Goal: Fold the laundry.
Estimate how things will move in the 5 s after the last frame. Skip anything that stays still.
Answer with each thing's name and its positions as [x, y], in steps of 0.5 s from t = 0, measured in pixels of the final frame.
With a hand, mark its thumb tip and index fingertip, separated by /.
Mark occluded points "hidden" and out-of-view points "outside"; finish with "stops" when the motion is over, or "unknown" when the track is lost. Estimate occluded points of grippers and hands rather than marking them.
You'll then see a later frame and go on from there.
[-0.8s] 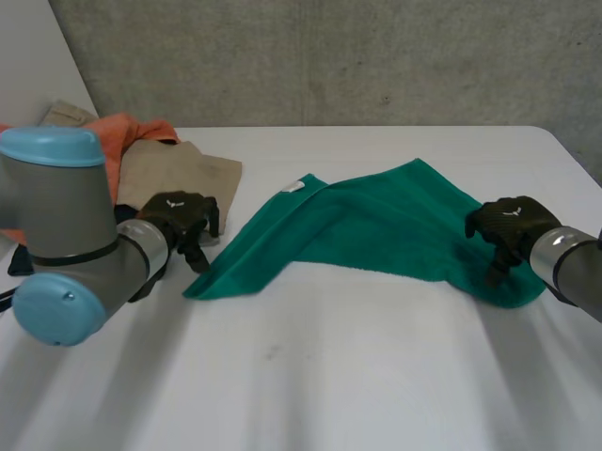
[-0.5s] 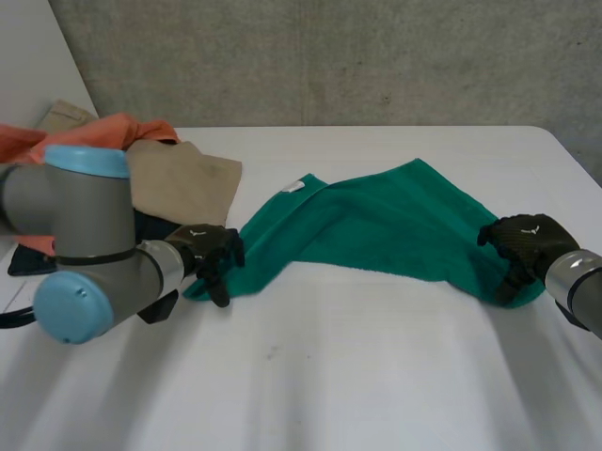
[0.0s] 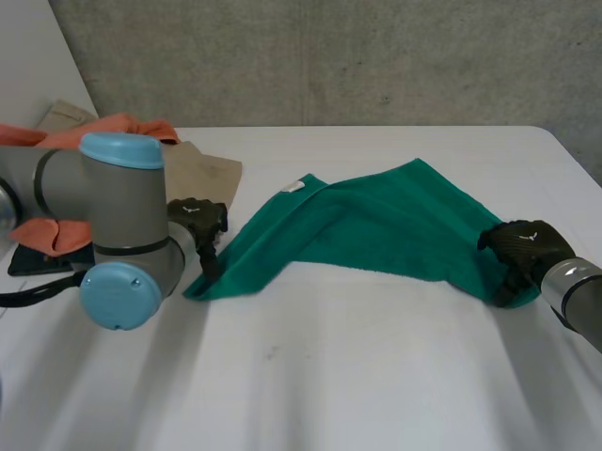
green towel: [372, 232] [372, 232] [375, 226] [364, 218] [333, 258] [318, 233] [318, 145] [332, 156] [350, 192] [372, 260] [370, 149]
left robot hand: [213, 277]/[224, 231] [221, 297]/[231, 264] [218, 206]/[226, 183] [221, 144]/[229, 123] [227, 84]/[232, 61] outside outside outside [192, 244]/[205, 224] [185, 279]/[207, 248] outside
right robot hand: [499, 303]/[481, 248] [519, 287]/[503, 275] [518, 312]/[486, 252] [507, 303]/[486, 257] [428, 376]/[395, 310] [414, 318]/[379, 247] [469, 126]/[459, 94] [493, 151]/[486, 130] [510, 231]/[499, 212] [558, 304]/[528, 278] outside

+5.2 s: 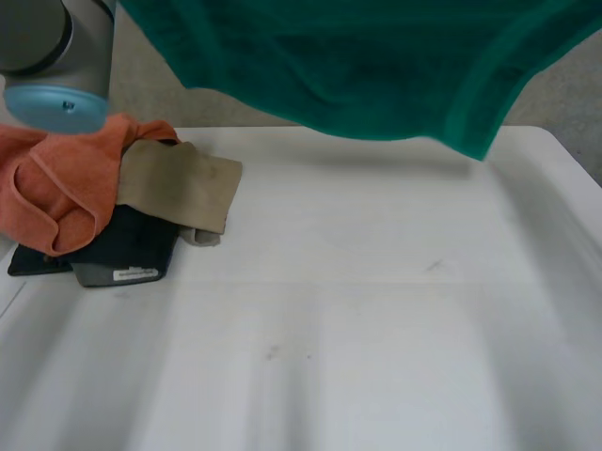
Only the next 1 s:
green towel: [362, 52] [362, 227] [372, 237]
left robot hand: outside [182, 252]/[198, 229] [207, 206]/[221, 186]
right robot hand: outside [550, 284]/[530, 267] [560, 241]/[540, 218]

